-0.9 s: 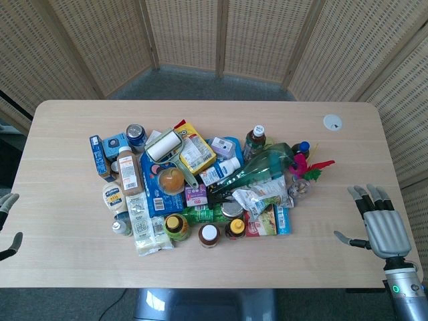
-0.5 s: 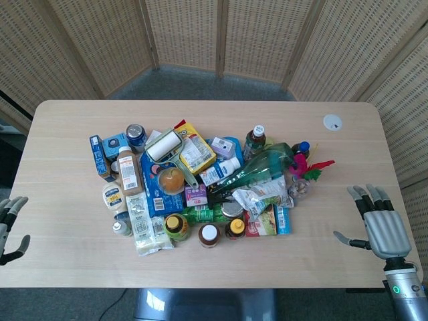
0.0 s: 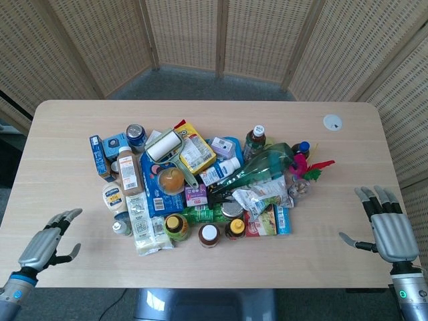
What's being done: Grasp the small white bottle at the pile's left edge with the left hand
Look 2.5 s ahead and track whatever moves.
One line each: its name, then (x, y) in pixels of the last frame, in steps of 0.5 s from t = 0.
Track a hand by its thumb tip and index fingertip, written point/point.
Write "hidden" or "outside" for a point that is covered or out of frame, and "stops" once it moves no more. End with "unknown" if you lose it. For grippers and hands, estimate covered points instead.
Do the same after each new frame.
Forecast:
small white bottle: (122, 228) (122, 228) (122, 228) (108, 226) (91, 216) (79, 203)
left robot hand: (80, 244)/(82, 210) (106, 251)/(108, 219) (123, 241)/(122, 210) (108, 231)/(113, 215) (90, 216)/(100, 208) (76, 203)/(88, 193)
right robot hand: (340, 233)/(356, 189) (344, 234)/(362, 190) (350, 235)/(368, 191) (351, 235)/(369, 191) (349, 235)/(368, 191) (346, 235)/(363, 191)

